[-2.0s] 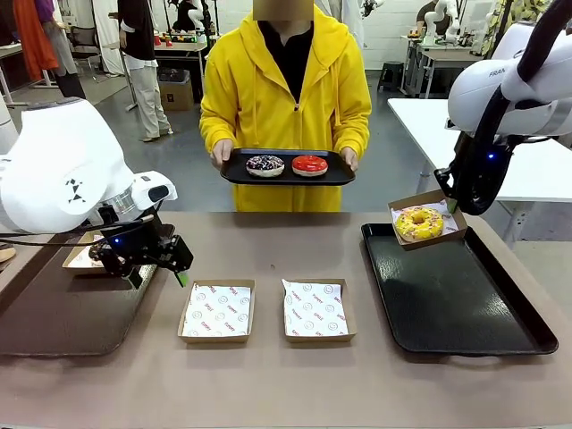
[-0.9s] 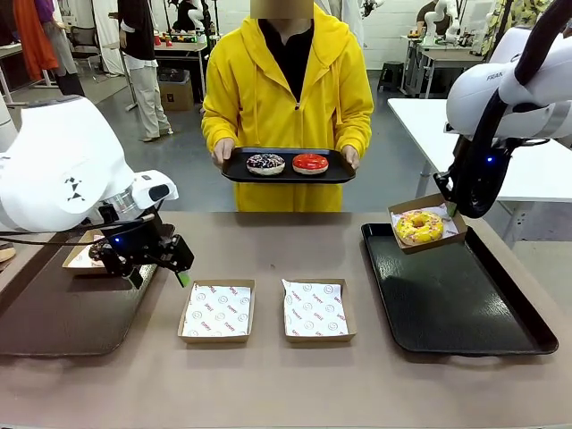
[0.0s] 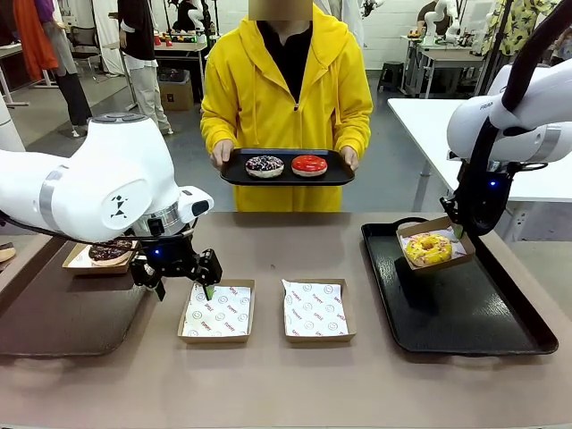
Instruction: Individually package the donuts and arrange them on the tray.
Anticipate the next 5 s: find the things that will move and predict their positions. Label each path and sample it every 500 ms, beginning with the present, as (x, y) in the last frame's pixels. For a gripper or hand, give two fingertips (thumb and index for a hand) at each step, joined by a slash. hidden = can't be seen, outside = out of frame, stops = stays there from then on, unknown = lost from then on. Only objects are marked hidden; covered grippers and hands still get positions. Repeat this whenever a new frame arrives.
chocolate donut with colorful sprinkles: (265, 166) (265, 166) (265, 166) (265, 165) (264, 165) (264, 165) (264, 165) (264, 163) (263, 161) (262, 157) (263, 153)
paper-lined cardboard box: (218, 311) (218, 311) (218, 311) (217, 311) (216, 311) (215, 311) (216, 293) (219, 248) (220, 212) (222, 201) (223, 202)
hand on the left: (225, 160)/(222, 169) (226, 160)/(222, 169) (226, 160)/(222, 169) (226, 160)/(222, 169) (226, 160)/(222, 169) (225, 160)/(221, 169) (225, 159)/(221, 168) (226, 156)/(221, 166) (224, 149)/(219, 162) (269, 139)/(256, 150) (276, 147)/(266, 156)
robot's left gripper: (210, 297)/(165, 298) (208, 298)/(163, 298) (207, 303)/(162, 304) (201, 307)/(171, 308) (196, 309)/(175, 309) (187, 310)/(184, 310) (187, 304)/(187, 304) (186, 249)/(185, 249) (188, 203)/(187, 203) (189, 193)/(189, 193) (190, 194)/(190, 194)
robot's right gripper: (459, 236)/(458, 236) (459, 240)/(458, 240) (460, 241)/(459, 241) (465, 240)/(451, 238) (468, 239)/(446, 236) (475, 238)/(440, 232) (477, 234)/(440, 227) (493, 220)/(466, 197) (559, 218)/(554, 178) outside outside

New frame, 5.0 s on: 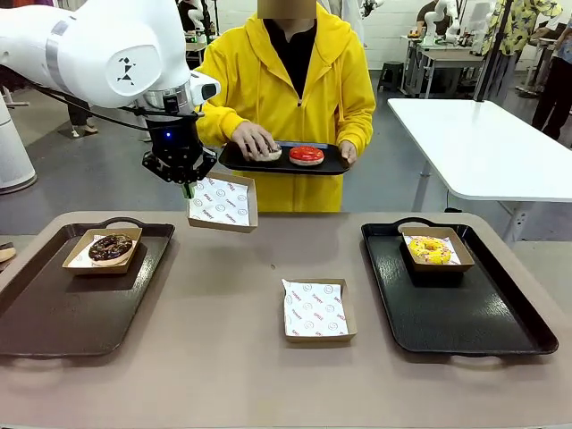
chocolate donut with colorful sprinkles: (263, 153) (249, 135) (238, 171) (227, 207) (227, 209) (227, 210) (217, 213) (169, 224) (121, 235) (100, 242) (95, 244)
red glazed donut: (307, 156) (308, 156) (308, 157) (308, 158) (304, 162) (299, 166) (297, 169) (301, 168) (306, 166) stops
paper-lined cardboard box: (223, 202) (223, 202) (222, 204) (222, 206) (222, 206) (222, 206) (212, 208) (162, 218) (112, 227) (92, 234) (87, 236)
small black serving tray: (284, 157) (286, 157) (286, 159) (287, 160) (282, 164) (277, 168) (274, 171) (279, 170) (283, 168) stops
hand on the left: (276, 147)/(266, 156) (262, 126)/(246, 133) (253, 146)/(236, 155) (245, 165)/(227, 176) (234, 162)/(220, 173) (223, 160)/(214, 170) (214, 158)/(209, 168) (218, 160)/(212, 169) (222, 161)/(216, 170) stops
hand on the right: (345, 156)/(349, 164) (346, 156)/(349, 164) (347, 158)/(350, 167) (348, 160)/(350, 169) (343, 163)/(347, 171) (339, 165)/(343, 173) (336, 167)/(341, 174) (341, 165)/(345, 172) (345, 164)/(349, 171) stops
robot's left gripper: (190, 194)/(190, 194) (190, 194)/(190, 194) (190, 194)/(190, 194) (190, 194)/(190, 194) (190, 194)/(190, 194) (190, 194)/(190, 194) (190, 194)/(190, 194) (161, 199)/(161, 199) (82, 207)/(82, 207) (51, 219)/(51, 219) (52, 220)/(52, 220)
robot's right gripper: outside outside outside outside outside outside outside (540, 243)/(531, 203) (453, 245)/(428, 214) (407, 261)/(376, 239) (408, 261)/(377, 238)

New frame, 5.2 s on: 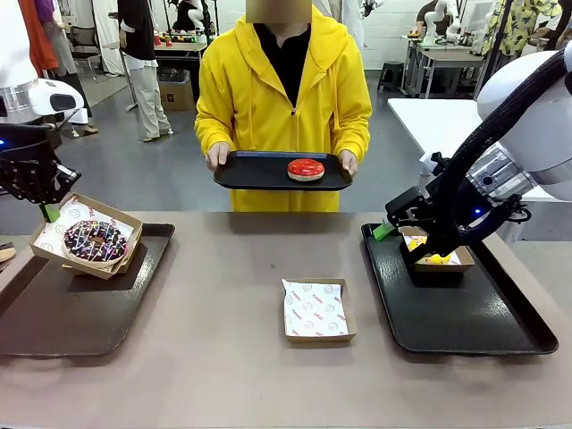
chocolate donut with colorful sprinkles: (95, 244) (87, 246) (70, 258) (63, 280) (66, 288) (68, 289) (71, 294) (77, 302) (79, 305) (78, 311) (77, 313)
paper-lined cardboard box: (87, 236) (78, 238) (61, 251) (55, 272) (58, 280) (59, 282) (63, 287) (69, 295) (72, 300) (72, 309) (72, 309)
robot's left gripper: (52, 220)/(52, 220) (51, 220)/(50, 220) (19, 237)/(18, 237) (19, 260)/(19, 260) (24, 270)/(23, 270) (24, 269)/(23, 269) (27, 275)/(27, 275) (35, 285)/(34, 285) (38, 289)/(38, 289) (57, 287)/(18, 288) (55, 289)/(21, 289)
robot's right gripper: (408, 261)/(377, 238) (405, 259)/(371, 241) (377, 261)/(335, 254) (371, 277)/(327, 273) (373, 288)/(329, 285) (373, 288)/(329, 285) (372, 299)/(329, 296) (371, 310)/(328, 309) (372, 310)/(329, 309) (355, 313)/(342, 312) (352, 312)/(344, 312)

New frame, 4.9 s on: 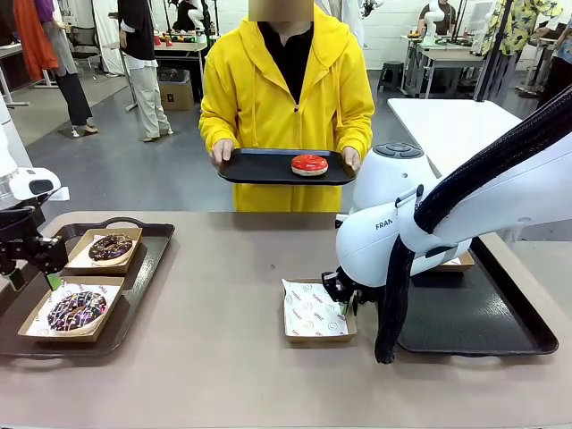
red glazed donut: (309, 165) (310, 165) (308, 167) (307, 167) (303, 166) (301, 168) (300, 177) (300, 185) (299, 190) (297, 193) (320, 204)
paper-lined cardboard box: (318, 310) (320, 311) (316, 293) (310, 217) (297, 194) (296, 196) (296, 195) (296, 195) (296, 196) (297, 198) (322, 206)
small black serving tray: (287, 166) (287, 167) (285, 168) (284, 168) (281, 166) (279, 165) (281, 164) (282, 164) (277, 165) (271, 168) (270, 168)
hand on the left: (226, 159)/(221, 168) (226, 160)/(221, 168) (225, 161)/(220, 169) (228, 157)/(221, 166) (251, 149)/(240, 161) (309, 158)/(304, 172) (308, 163)/(305, 181) (307, 169)/(306, 189) (274, 167)/(271, 183) (233, 163)/(229, 173) (210, 161)/(205, 168)
robot's left gripper: (59, 286)/(16, 287) (61, 284)/(15, 285) (61, 258)/(22, 272) outside outside outside stops
robot's right gripper: (355, 312)/(342, 312) (348, 311)/(348, 311) (347, 290)/(347, 290) (345, 215)/(345, 214) (327, 189)/(326, 189) (326, 193)/(326, 193) (326, 190)/(326, 190) (326, 190)/(326, 190) (326, 190)/(326, 190) (326, 190)/(326, 190) (343, 186)/(342, 186)

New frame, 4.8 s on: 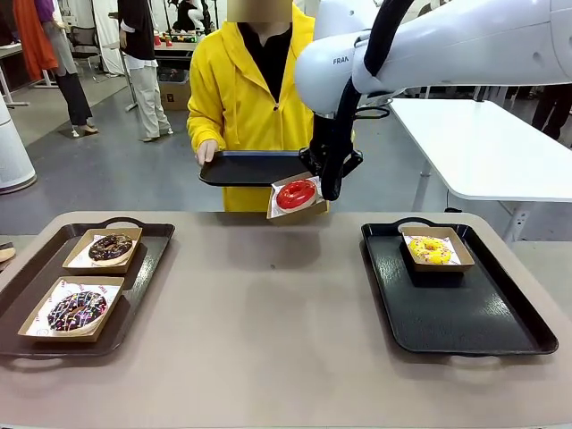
red glazed donut: (297, 196) (355, 216) (414, 237) (436, 249) (435, 254) (434, 258) (426, 279) (425, 288) (424, 298) (423, 304) (425, 305)
paper-lined cardboard box: (298, 198) (358, 217) (419, 236) (443, 247) (442, 252) (441, 256) (433, 273) (432, 284) (431, 294) (431, 301) (433, 301)
small black serving tray: (267, 169) (274, 167) (280, 166) (305, 158) (345, 143) (382, 130) (425, 128) (446, 139) (467, 151) (480, 159) (484, 159)
hand on the left: (208, 161)/(203, 167) (212, 162)/(208, 170) (216, 163)/(213, 172) (248, 157)/(246, 167) (304, 147)/(301, 156) (371, 146)/(365, 150) (433, 147)/(425, 154) outside outside outside outside
hand on the right: outside outside (337, 156)/(345, 162) (349, 145)/(358, 150) (370, 127)/(381, 130) (376, 113)/(389, 110) (395, 113)/(408, 110) (419, 124)/(431, 118) (442, 135)/(455, 126) (458, 142)/(470, 133) (461, 142)/(471, 136)
robot's right gripper: (329, 191)/(328, 191) (388, 170)/(388, 170) (470, 216)/(470, 216) (470, 249)/(469, 249) (474, 245)/(474, 245) (473, 249)/(473, 249) (464, 269)/(463, 269) (460, 288)/(459, 288) (461, 294)/(455, 294) (467, 295)/(449, 294) (482, 291)/(442, 288)

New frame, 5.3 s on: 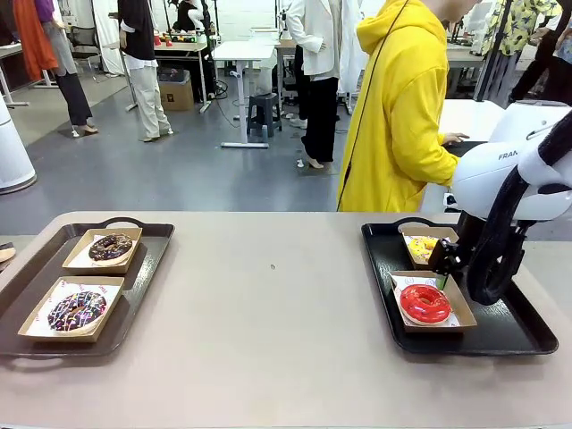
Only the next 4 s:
robot's right gripper: (484, 290)/(441, 288) (486, 290)/(441, 288) (471, 280)/(431, 271) (500, 227)/(491, 190) (554, 241)/(559, 198) outside stops

